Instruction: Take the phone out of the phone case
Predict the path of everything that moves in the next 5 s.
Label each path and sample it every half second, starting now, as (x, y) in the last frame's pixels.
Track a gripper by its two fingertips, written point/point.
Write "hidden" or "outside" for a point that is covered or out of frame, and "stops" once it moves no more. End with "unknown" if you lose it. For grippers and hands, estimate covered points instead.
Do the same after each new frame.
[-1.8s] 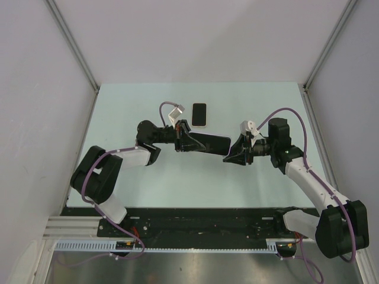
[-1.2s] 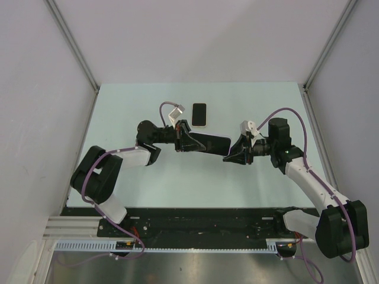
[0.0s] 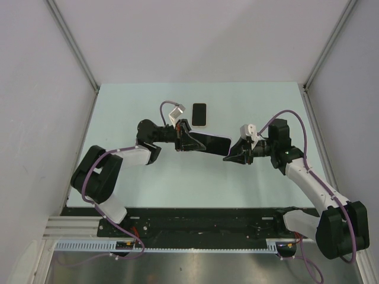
robot's right gripper: (223, 158)/(222, 155) (223, 160)/(224, 148) (227, 163)/(227, 149) (229, 159)/(229, 146) (230, 143)/(232, 133) (233, 132)/(236, 126) (233, 132)/(234, 128) stops

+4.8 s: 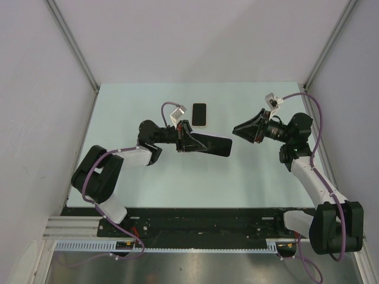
robot's right gripper: (233, 130)/(234, 128) (232, 135)/(232, 132) (232, 137)/(232, 133) (232, 138)/(232, 135) (231, 137)/(232, 134) (231, 135)/(232, 133) (229, 134)/(231, 132) (226, 138)/(228, 135) (229, 138)/(231, 133) (235, 133)/(238, 126) (230, 146)/(231, 137)

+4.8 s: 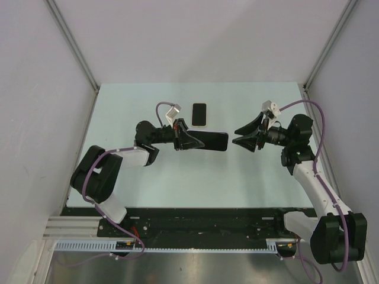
black smartphone: (207, 141) (207, 140) (207, 140) (206, 138) (205, 137) (205, 135) (205, 133) (205, 133) (206, 132) (208, 132) (212, 135)
lavender phone case: (207, 141) (207, 140) (207, 140) (206, 138) (205, 137) (205, 135) (205, 133) (205, 133) (206, 132) (208, 132) (212, 135)
robot's right gripper: (232, 140)/(235, 132) (228, 150)/(229, 141) (226, 151)/(227, 141) (225, 149)/(227, 140) (225, 146)/(227, 138) (224, 142)/(228, 135) (224, 139)/(228, 133) (223, 138)/(228, 132) (225, 139)/(229, 133) (227, 137)/(231, 132) (228, 136)/(232, 131)

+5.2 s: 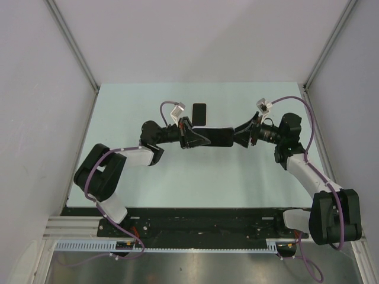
black smartphone: (213, 137) (213, 138) (213, 142) (210, 144) (207, 143) (205, 143) (202, 144) (201, 145) stops
lavender phone case: (213, 137) (213, 138) (213, 142) (210, 144) (207, 143) (205, 143) (202, 144) (201, 145) stops
robot's left gripper: (211, 140)/(211, 141) (211, 141)/(211, 142) (211, 144)/(210, 145) (208, 146)/(208, 147) (204, 144)/(204, 145) (202, 143)/(202, 144) (200, 146)/(200, 146) (199, 145)/(199, 146) stops
robot's right gripper: (228, 136)/(232, 130) (228, 137)/(231, 131) (225, 141)/(227, 134) (222, 144)/(223, 138) (220, 143)/(222, 136) (219, 142)/(221, 135) (213, 145)/(214, 139) (210, 145)/(210, 141) (207, 146)/(208, 143) (205, 147)/(205, 146) (205, 146)/(205, 146)

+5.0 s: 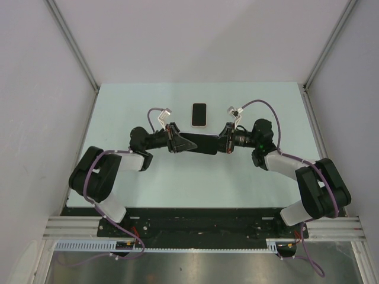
robot's left gripper: (197, 143)/(197, 145) (196, 135)/(198, 141) (192, 128)/(194, 135) (185, 116)/(186, 127) (184, 108)/(190, 125) (198, 125)/(203, 148) (204, 137)/(206, 159) (207, 141)/(209, 163) (207, 140)/(210, 161) stops
robot's right gripper: (205, 146)/(205, 146) (204, 147)/(204, 146) (205, 150)/(205, 149) (205, 153)/(205, 153) (208, 150)/(208, 150) stops

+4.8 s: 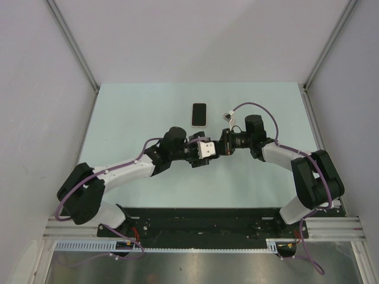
black smartphone: (201, 149) (201, 149) (201, 149) (200, 149) (199, 148) (199, 148) (199, 146) (198, 145) (196, 144) (195, 143) (197, 146)
lavender phone case: (201, 149) (201, 149) (201, 149) (201, 149) (200, 149) (200, 149) (201, 148) (204, 146) (211, 143) (216, 140) (216, 139)
robot's left gripper: (208, 142)/(211, 159) (207, 141)/(210, 157) (207, 141)/(210, 157) (207, 141)/(209, 158) (206, 141)/(209, 157) (205, 140)/(208, 156) (203, 138)/(207, 154) (202, 138)/(206, 153) (201, 136)/(204, 153) (200, 135)/(204, 150) (200, 141)/(204, 155)
robot's right gripper: (209, 152)/(209, 152) (209, 151)/(209, 151) (209, 151)/(209, 151) (209, 150)/(209, 150) (208, 149)/(208, 149) (208, 150)/(208, 149) (207, 148)/(208, 147) (207, 147)/(207, 146) (220, 140)/(221, 140) (221, 140)/(222, 140) (223, 138)/(223, 138)

